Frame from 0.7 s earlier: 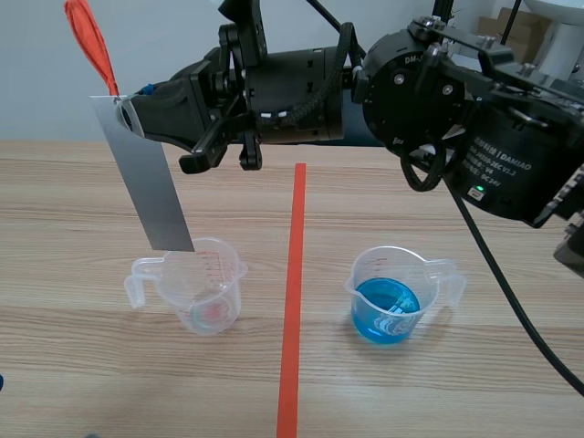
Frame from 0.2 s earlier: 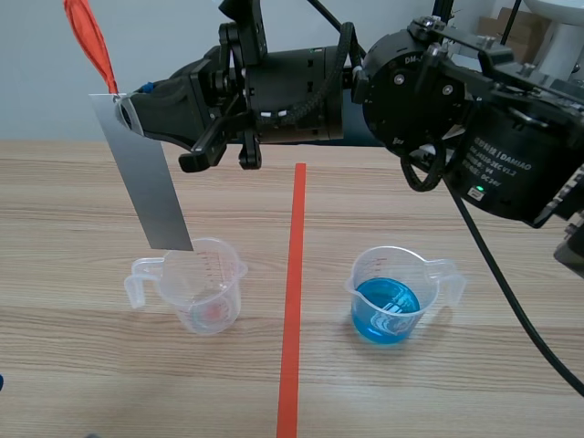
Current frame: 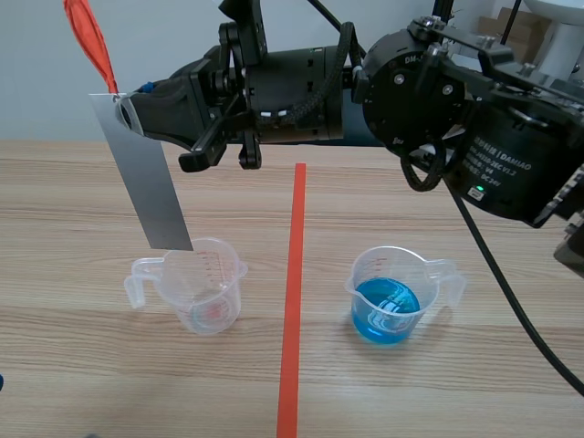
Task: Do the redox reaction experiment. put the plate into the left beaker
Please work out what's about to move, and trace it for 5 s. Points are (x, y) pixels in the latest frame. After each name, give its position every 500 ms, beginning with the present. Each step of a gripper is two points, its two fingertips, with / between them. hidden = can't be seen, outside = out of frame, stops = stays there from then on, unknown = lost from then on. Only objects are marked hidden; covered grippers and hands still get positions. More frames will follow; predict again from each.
metal plate with red loop: (145, 173) (148, 170) (152, 167) (160, 180) (168, 199) (170, 228) (174, 241) (178, 254) (182, 264) stops
robot's right gripper: (131, 109)/(131, 108) (131, 108)/(131, 108) (139, 102)/(140, 101) (147, 134)/(147, 134) (165, 152)/(165, 152) (154, 177)/(155, 177) (164, 205)/(164, 205) (163, 225)/(164, 224) stops

